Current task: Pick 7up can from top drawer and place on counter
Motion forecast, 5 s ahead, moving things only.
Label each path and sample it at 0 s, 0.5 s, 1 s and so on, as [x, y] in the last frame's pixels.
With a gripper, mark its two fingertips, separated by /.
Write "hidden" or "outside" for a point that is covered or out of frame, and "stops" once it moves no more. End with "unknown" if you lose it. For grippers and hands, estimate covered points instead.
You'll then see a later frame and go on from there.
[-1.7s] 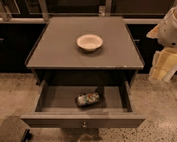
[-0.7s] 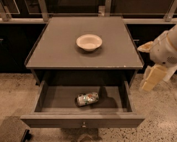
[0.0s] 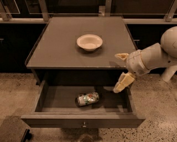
white robot gripper with yellow fingers: [115, 56]/[115, 92] [115, 59]/[115, 95] [114, 67]/[115, 104] [106, 74]/[109, 107] [101, 76]/[105, 108] [100, 77]/[102, 108] [101, 77]/[100, 109] [101, 77]/[99, 108] [99, 77]/[97, 108] [94, 78]/[93, 108] [91, 79]/[90, 109]

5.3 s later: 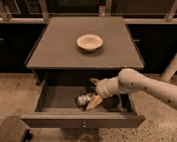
silver and green 7up can: [88, 99] [88, 99] [88, 98] [88, 98] [88, 98] [99, 99] [111, 94] [111, 93] [111, 92] [110, 77] [109, 65]
white robot gripper with yellow fingers: [90, 79]/[88, 110] [87, 83]/[86, 110] [84, 88]/[83, 107] [84, 91]/[83, 105] [85, 92]/[84, 105] [96, 92]/[95, 105] [108, 86]/[106, 100] [108, 85]/[107, 99] [108, 84]/[107, 98] [107, 68]/[107, 84] [106, 56]/[106, 73]

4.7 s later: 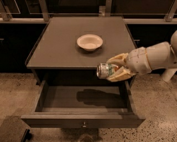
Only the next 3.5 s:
silver and green 7up can: [110, 71] [108, 62] [107, 57] [107, 54] [108, 49] stops
white robot gripper with yellow fingers: [106, 62]/[107, 79] [105, 53]/[105, 70] [105, 49]/[104, 65] [105, 46]/[104, 61] [105, 42]/[105, 55] stops

